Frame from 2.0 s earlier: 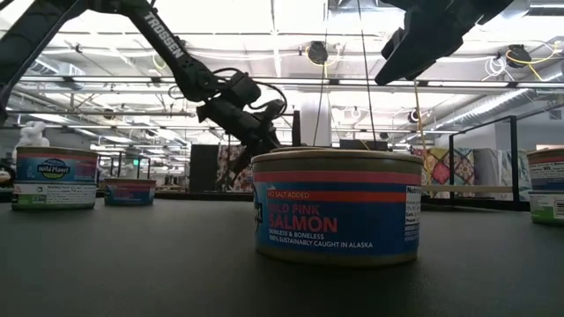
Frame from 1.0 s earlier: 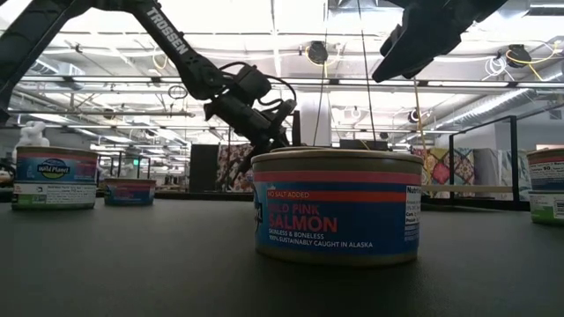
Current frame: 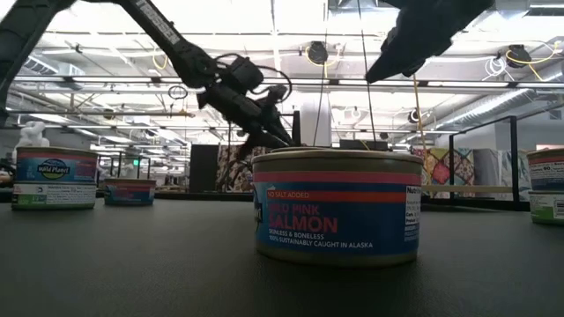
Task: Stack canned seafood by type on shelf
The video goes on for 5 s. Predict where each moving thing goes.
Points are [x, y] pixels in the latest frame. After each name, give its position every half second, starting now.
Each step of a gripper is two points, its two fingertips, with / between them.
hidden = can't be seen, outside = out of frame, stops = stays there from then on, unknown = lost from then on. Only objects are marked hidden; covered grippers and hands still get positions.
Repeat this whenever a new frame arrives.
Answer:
left gripper: [287, 151]/[297, 147] [249, 109]/[254, 104] [230, 81]/[233, 72] [232, 76]/[234, 65] stops
right gripper: [365, 77]/[370, 84] [330, 120]/[337, 125] [325, 167]/[339, 171] [330, 173]/[352, 176] [335, 176]/[357, 178] [343, 172]/[360, 174] [352, 166]/[364, 168] [347, 175]/[364, 178] [346, 176]/[363, 178] [344, 169]/[359, 172] [341, 158]/[352, 162]

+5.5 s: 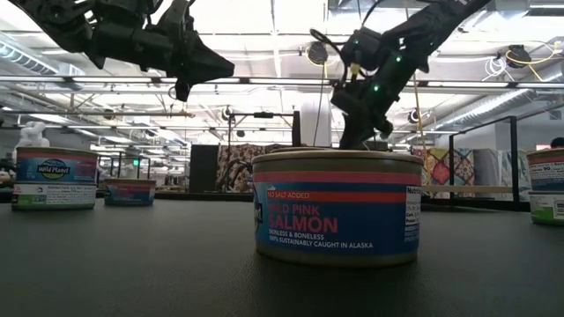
blue salmon can: [56, 166] [56, 166] [56, 166] [56, 166] [56, 166] [56, 166] [57, 166] [54, 165] [54, 165] [62, 164] [73, 163]
green and white can: [54, 195] [54, 195] [54, 195] [54, 195] [54, 195] [54, 195] [54, 195] [50, 195] [50, 195] [58, 196] [68, 196]
left gripper: [232, 76]/[234, 65] [225, 89]/[228, 79] [170, 95]/[174, 87] [118, 108]/[123, 104] [88, 133]/[94, 133] [74, 156]/[83, 157] [72, 167]/[83, 163] [67, 167]/[78, 163] [66, 165]/[77, 162] [74, 163]/[85, 161] [85, 162]/[95, 159]
right gripper: [338, 148]/[346, 152] [339, 115]/[345, 119] [358, 74]/[364, 92] [370, 59]/[377, 87] [371, 60]/[378, 89] [372, 61]/[381, 91] [373, 62]/[382, 93] [375, 63]/[386, 94] [378, 62]/[389, 92] [382, 56]/[393, 81] [385, 48]/[397, 68]

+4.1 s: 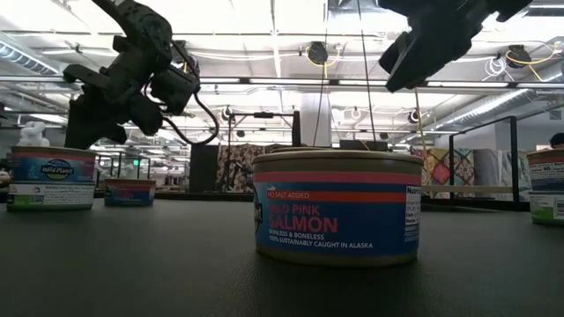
blue salmon can: [54, 165] [65, 164] [79, 162] [133, 155] [182, 163] [193, 188] [194, 195] stops
green and white can: [50, 195] [60, 196] [68, 196] stops
left gripper: [66, 165]/[77, 162] [76, 163]/[87, 161] [90, 160]/[102, 158] [134, 151]/[147, 147] [173, 158]/[184, 154] [188, 181]/[201, 177] [198, 186]/[212, 184] [198, 187]/[212, 185] [197, 188]/[212, 185] [197, 188]/[212, 185] [193, 189]/[208, 186]
right gripper: [379, 62]/[389, 92] [382, 54]/[394, 78] [385, 48]/[397, 68] [384, 48]/[394, 67] [383, 45]/[391, 65] [382, 42]/[387, 60] [381, 41]/[386, 59] [381, 41]/[385, 58] [375, 52]/[380, 61] [373, 74]/[378, 81] [372, 81]/[377, 88]

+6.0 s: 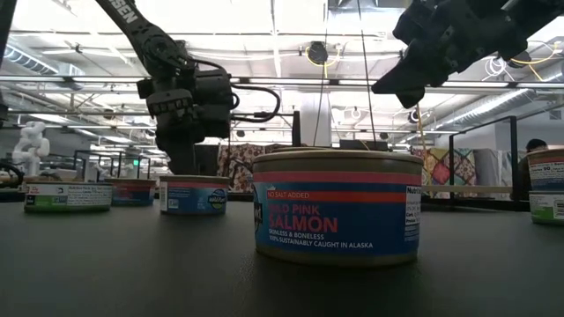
blue salmon can: [194, 195] [191, 193] [192, 188] [203, 165] [218, 140] [231, 121] [254, 101] [279, 81] [304, 60] [338, 79] [375, 106]
left gripper: [181, 191]/[196, 188] [187, 189]/[204, 185] [193, 182]/[211, 179] [200, 161]/[216, 158] [211, 138]/[230, 134] [221, 120]/[239, 116] [241, 100]/[256, 94] [264, 80]/[275, 72] [287, 60]/[294, 50] [321, 80]/[327, 70] [358, 109]/[364, 100]
right gripper: [371, 87]/[375, 93] [372, 88]/[376, 94] [372, 89]/[376, 95] [373, 91]/[377, 97] [373, 92]/[378, 98] [376, 96]/[381, 102] [378, 103]/[383, 109] [379, 111]/[385, 117] [381, 119]/[386, 124] [395, 123]/[400, 128] [412, 125]/[417, 131]

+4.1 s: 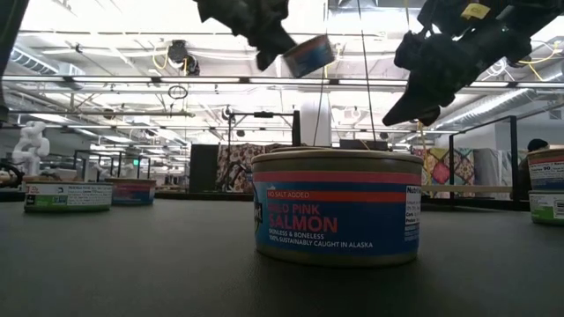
blue salmon can: [308, 56] [345, 84] [382, 112] [389, 129] [395, 146] [398, 157] [398, 157] hidden hidden hidden hidden
left gripper: [292, 56]/[298, 46] [328, 85]/[334, 76] [365, 114]/[371, 107] [372, 130]/[378, 123] [378, 146]/[386, 140] [382, 156]/[391, 150] [381, 157]/[392, 150] [368, 123]/[376, 116] [304, 91]/[312, 87] [234, 91]/[243, 86] [206, 110]/[211, 102]
right gripper: [382, 121]/[387, 126] [398, 123]/[404, 129] [415, 126]/[420, 131] [414, 125]/[419, 130] [412, 124]/[418, 128] [412, 123]/[417, 128] [412, 123]/[417, 128] [412, 123]/[417, 128] [410, 136]/[415, 141] [406, 154]/[413, 158] [401, 160]/[413, 164]

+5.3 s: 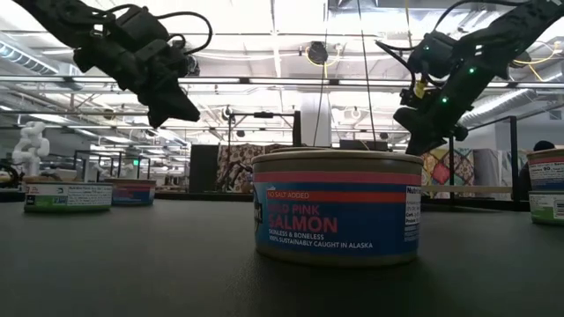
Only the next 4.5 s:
left gripper: [196, 122]/[200, 114] [196, 121]/[201, 113] [196, 121]/[201, 113] [196, 121]/[201, 113] [197, 120]/[202, 113] [197, 120]/[201, 113] [196, 119]/[200, 111] [195, 114]/[199, 107] [171, 115]/[181, 106] [123, 110]/[140, 100]
right gripper: [401, 162]/[414, 166] [389, 169]/[406, 173] [370, 171]/[390, 174] [363, 173]/[383, 176] [367, 172]/[387, 175] [372, 166]/[389, 170] [370, 151]/[380, 154] [355, 129]/[361, 133] [344, 105]/[349, 110] [355, 93]/[360, 99]

